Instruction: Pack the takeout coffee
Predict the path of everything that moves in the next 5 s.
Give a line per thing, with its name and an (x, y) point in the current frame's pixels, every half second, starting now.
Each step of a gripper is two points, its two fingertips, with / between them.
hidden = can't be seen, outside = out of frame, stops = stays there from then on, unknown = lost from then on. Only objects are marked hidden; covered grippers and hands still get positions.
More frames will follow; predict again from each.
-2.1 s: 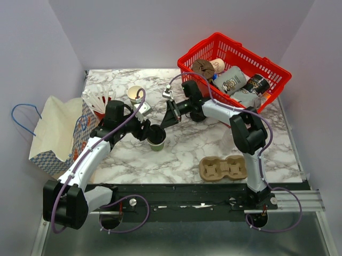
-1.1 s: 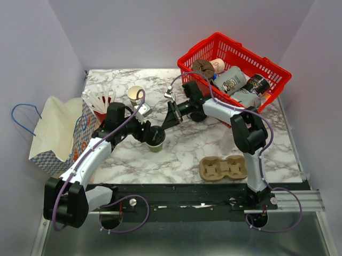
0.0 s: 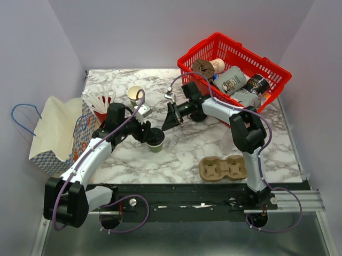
robot's left gripper: (148, 127)/(155, 134) (149, 129)/(155, 136) (149, 131)/(156, 138) (151, 133)/(157, 140) (151, 133)/(157, 141) (151, 132)/(157, 140) (149, 130)/(155, 138) (145, 133)/(153, 138) stops
robot's right gripper: (162, 129)/(163, 130) (162, 130)/(164, 130) (163, 131)/(164, 131) (163, 129)/(164, 129) (162, 128)/(164, 127) (162, 123)/(163, 122) (159, 126)/(162, 122) (161, 135)/(165, 131) (162, 137)/(166, 134) (160, 138)/(165, 135) (161, 140)/(166, 137)

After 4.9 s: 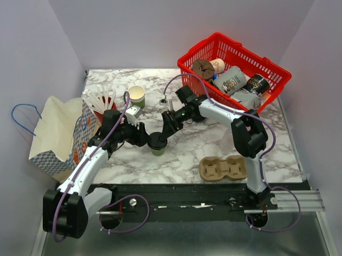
robot's left gripper: (143, 134)/(151, 138) (142, 134)/(150, 137) (145, 133)/(152, 137) (146, 134)/(151, 136) (149, 136)/(153, 137) (151, 136)/(154, 137) (150, 134)/(154, 135) (149, 132)/(154, 133) (149, 131)/(153, 132) (149, 131)/(153, 132) (149, 134)/(153, 135)
robot's right gripper: (161, 140)/(166, 137) (161, 140)/(166, 137) (162, 141)/(166, 137) (161, 142)/(165, 139) (162, 142)/(164, 140) (162, 142)/(165, 139) (164, 139)/(166, 133) (164, 135)/(164, 124) (158, 144)/(157, 129) stops

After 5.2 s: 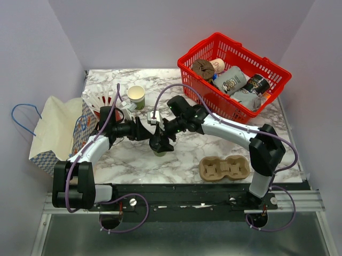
green coffee cup with black lid: (159, 145) (156, 143) (156, 143) (156, 143) (155, 143) (155, 143) (155, 142) (156, 142) (156, 142) (158, 142) (163, 140)
robot's left gripper: (149, 134)/(154, 135) (150, 135)/(154, 136) (150, 135)/(155, 136) (142, 134)/(148, 134) (137, 133)/(143, 135) (138, 139)/(144, 140) (141, 138)/(147, 140) (141, 140)/(147, 140) (140, 138)/(147, 139) (142, 136)/(148, 136) (144, 127)/(150, 128)
robot's right gripper: (157, 151)/(155, 135) (157, 149)/(156, 132) (155, 147)/(154, 130) (155, 148)/(154, 131) (154, 147)/(154, 132) (154, 147)/(154, 131) (154, 146)/(153, 131) (154, 146)/(154, 130) (154, 146)/(153, 130) (152, 147)/(151, 131) (159, 143)/(160, 128)

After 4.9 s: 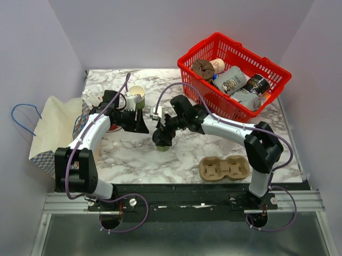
green coffee cup with black lid: (162, 140) (168, 139) (168, 133) (168, 135) (169, 135) (170, 134) (170, 133) (170, 132) stops
robot's left gripper: (142, 130)/(149, 131) (150, 122)/(155, 124) (152, 123)/(157, 126) (157, 126)/(164, 128) (157, 128)/(164, 129) (158, 127)/(165, 128) (158, 127)/(165, 128) (159, 127)/(166, 128) (160, 127)/(166, 127) (160, 124)/(166, 124) (161, 122)/(167, 123)
robot's right gripper: (157, 144)/(157, 128) (164, 148)/(163, 133) (163, 139)/(163, 125) (162, 140)/(163, 128) (164, 135)/(165, 125) (167, 134)/(166, 120) (171, 136)/(168, 121) (172, 136)/(169, 122) (170, 137)/(167, 122) (166, 135)/(164, 119) (170, 131)/(169, 116)

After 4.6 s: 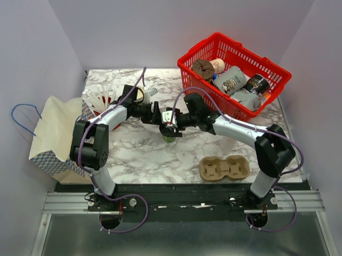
green coffee cup with black lid: (169, 131) (169, 130) (169, 129) (168, 128) (168, 127) (167, 126) (167, 125) (167, 125) (167, 125) (165, 125) (164, 124)
robot's left gripper: (160, 124)/(166, 124) (161, 123)/(167, 123) (162, 117)/(168, 118) (162, 115)/(168, 115) stops
robot's right gripper: (166, 135)/(164, 119) (171, 132)/(170, 117) (172, 135)/(172, 120) (169, 130)/(171, 117) (169, 130)/(171, 119) (170, 130)/(172, 119) (171, 129)/(172, 115) (170, 129)/(169, 114) (169, 129)/(169, 114) (168, 128)/(169, 114) (166, 129)/(168, 113)

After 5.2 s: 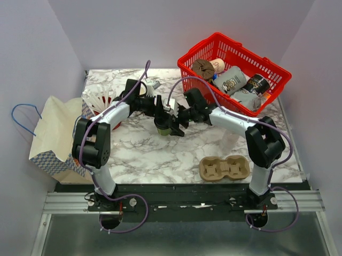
clear plastic bottle with blue cap: (229, 140) (229, 140) (229, 140) (229, 140) (229, 140) (229, 140) (229, 140) (250, 139) (258, 140) stops
robot's left gripper: (161, 114)/(168, 116) (160, 111)/(170, 114) (156, 100)/(166, 107) (151, 108)/(160, 120) (148, 109)/(159, 120) (153, 109)/(163, 119) (155, 109)/(165, 119) (158, 111)/(167, 120) (160, 110)/(169, 120) (150, 109)/(160, 121) (144, 122)/(154, 132)
robot's right gripper: (170, 134)/(172, 119) (175, 129)/(178, 113) (181, 118)/(186, 102) (202, 129)/(206, 116) (221, 151)/(222, 137) (226, 130)/(232, 117) (232, 134)/(236, 126) (251, 132)/(254, 128) (261, 131)/(266, 127) (259, 123)/(271, 114) (259, 114)/(275, 104)

